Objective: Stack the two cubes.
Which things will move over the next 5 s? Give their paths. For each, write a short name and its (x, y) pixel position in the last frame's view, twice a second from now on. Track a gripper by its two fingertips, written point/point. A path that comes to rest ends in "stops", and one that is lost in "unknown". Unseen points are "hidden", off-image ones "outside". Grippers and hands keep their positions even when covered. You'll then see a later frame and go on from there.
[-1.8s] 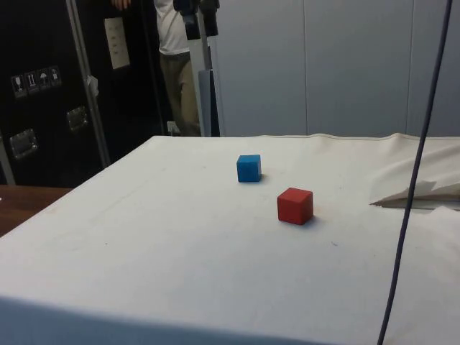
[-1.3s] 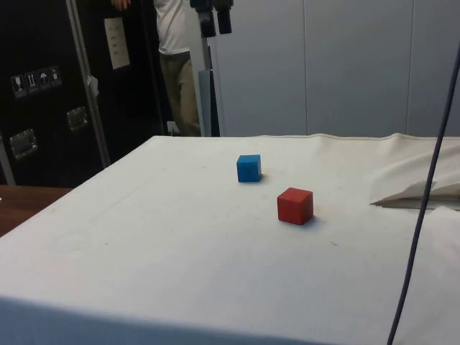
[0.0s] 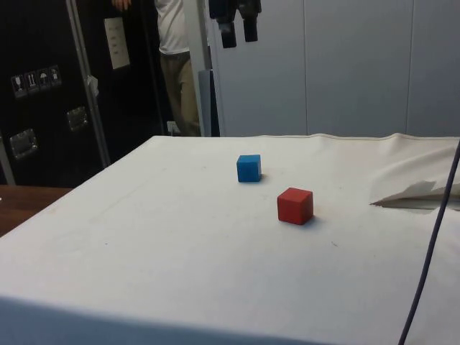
robot gripper: (229, 47)/(252, 40) (237, 52)/(260, 44) (245, 62)/(270, 52) (251, 83)/(276, 74) (256, 106)/(282, 96) (262, 130)/(286, 118) (270, 140)/(291, 126) (279, 150)/(299, 134) (285, 163)/(305, 146) (288, 179)/(307, 160) (288, 190)/(306, 172)

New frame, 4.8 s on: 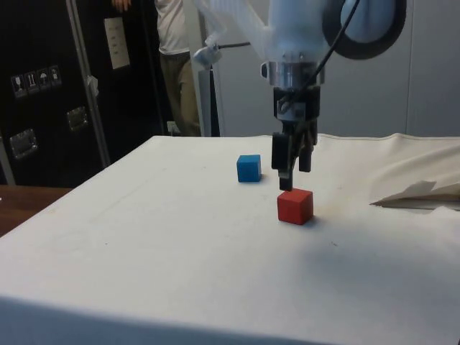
red cube: (295, 206) (295, 206) (295, 206) (295, 206) (296, 206) (298, 203) (294, 199) (289, 184) (286, 167) (285, 159) (282, 156)
robot gripper: (286, 189)/(305, 170) (290, 193)/(308, 173) (289, 199)/(307, 179) (289, 205)/(306, 185) (289, 210)/(305, 191) (292, 211)/(304, 195) (289, 207)/(300, 192) (284, 192)/(296, 178) (280, 176)/(293, 162) (280, 168)/(291, 155) (277, 165)/(289, 152)

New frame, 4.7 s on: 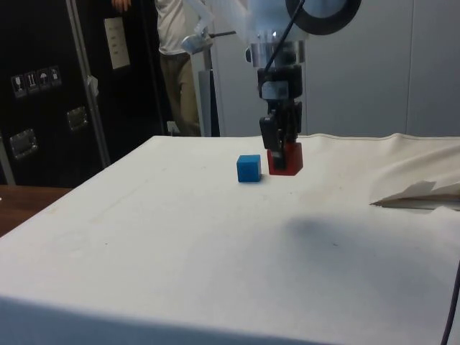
red cube: (285, 158) (280, 154) (276, 150) (272, 147) (264, 145) (253, 142) (249, 138) (247, 139) (245, 141) (246, 146) (245, 149)
robot gripper: (280, 167)/(291, 154) (275, 163)/(287, 150) (270, 159)/(283, 147) (265, 155)/(279, 144) (257, 153)/(272, 142) (245, 149)/(261, 139) (241, 146)/(257, 136) (238, 147)/(255, 138) (237, 149)/(254, 140) (237, 152)/(255, 144) (236, 155)/(255, 147)

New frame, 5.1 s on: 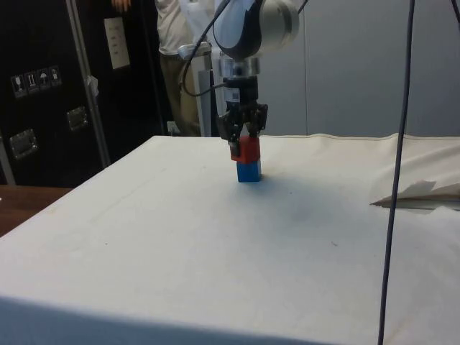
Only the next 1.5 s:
robot gripper: (236, 155)/(254, 147) (231, 152)/(259, 143) (226, 143)/(256, 134) (212, 125)/(243, 117)

